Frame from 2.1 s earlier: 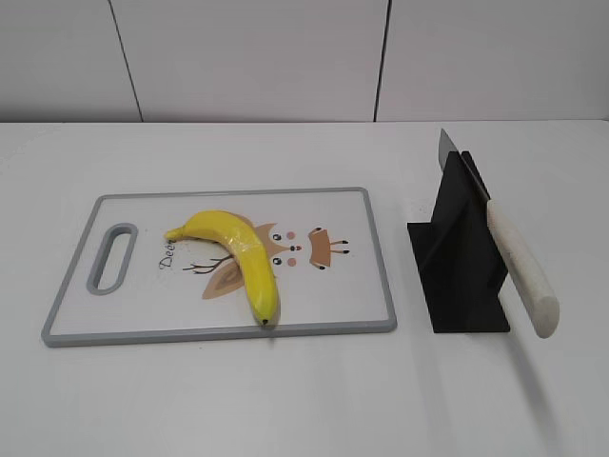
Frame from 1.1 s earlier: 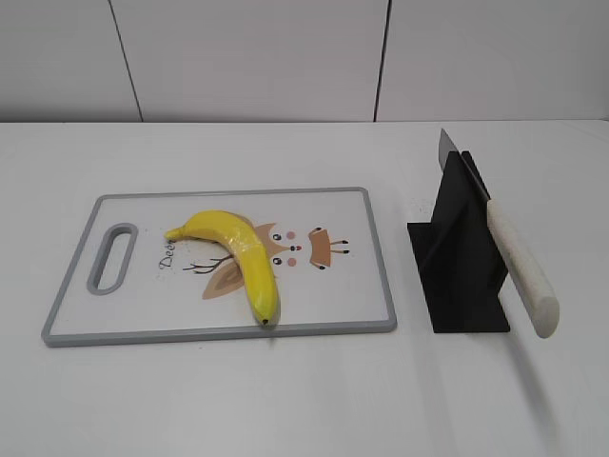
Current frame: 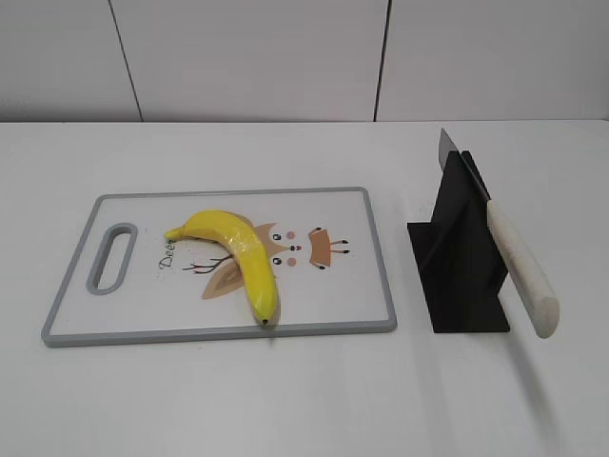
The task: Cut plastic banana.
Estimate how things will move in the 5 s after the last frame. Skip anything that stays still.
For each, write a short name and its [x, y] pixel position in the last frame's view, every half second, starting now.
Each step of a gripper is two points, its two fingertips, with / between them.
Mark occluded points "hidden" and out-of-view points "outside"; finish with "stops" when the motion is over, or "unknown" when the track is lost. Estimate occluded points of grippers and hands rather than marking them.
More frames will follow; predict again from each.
white-handled kitchen knife: [494, 223] [494, 223] [494, 223] [494, 223] [494, 223] [496, 224] [503, 197] [513, 138] [481, 72] [392, 111] [303, 150]
robot's left gripper: outside outside outside outside outside outside outside outside outside outside [69, 45]/[84, 94]
robot's right gripper: outside outside [592, 255]/outside [507, 274]/[573, 265] [488, 305]/[545, 299] [499, 305]/[519, 303] [513, 286]/[533, 286] [539, 254]/[561, 254] [511, 130]/[528, 126] [434, 108]/[439, 97] [386, 148]/[382, 136]

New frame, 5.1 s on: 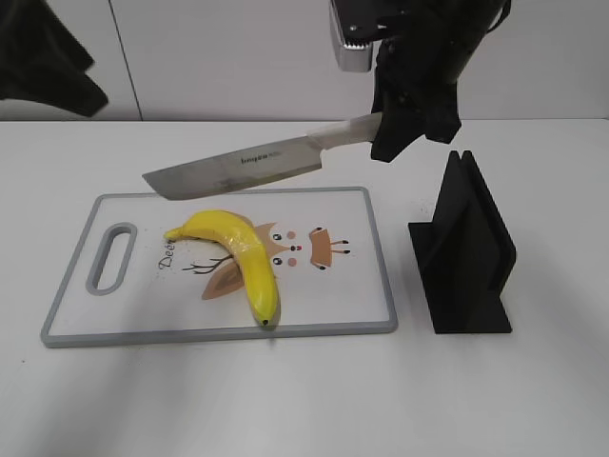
white-handled kitchen knife: [289, 156] [266, 170] [255, 169] [264, 196] [272, 224] [276, 212] [280, 188] [283, 164] [297, 138] [338, 137] [384, 139]
robot's left gripper: [102, 63]/[108, 110] [173, 166]/[167, 201] [178, 189]/[177, 196] [181, 199]/[181, 200] [209, 253]/[209, 253] [209, 241]/[209, 242] [195, 174]/[195, 174] [202, 148]/[204, 190] [141, 45]/[170, 88] outside/[48, 104] outside
robot's right gripper: [378, 156]/[375, 145] [344, 169]/[341, 158] [336, 168]/[333, 157] [334, 180]/[332, 169] [358, 254]/[356, 245] [363, 230]/[361, 221] [365, 169]/[363, 158] [364, 168]/[362, 158] [365, 149]/[366, 139] [371, 114]/[381, 109] [410, 172]/[424, 169]

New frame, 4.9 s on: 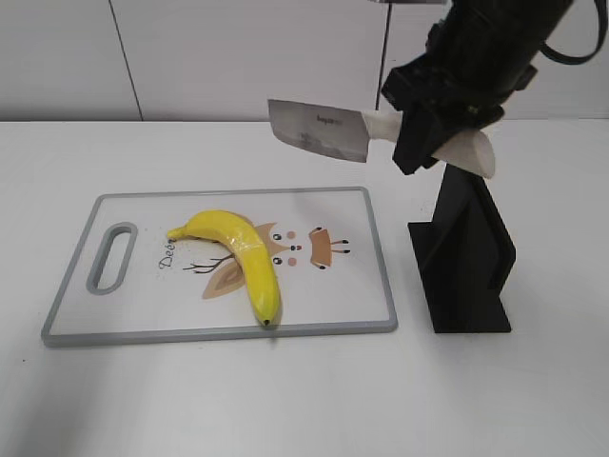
white-handled kitchen knife: [374, 138] [438, 144] [507, 146] [507, 157] [506, 169] [507, 189] [503, 211] [495, 222] stops
robot's right gripper: [403, 165]/[417, 162] [453, 185]/[470, 184] [513, 188]/[532, 188] [519, 207]/[539, 208] [509, 212]/[528, 214] [510, 218]/[529, 218] [513, 268]/[532, 269] [486, 253]/[534, 257] [513, 170]/[587, 165] outside outside

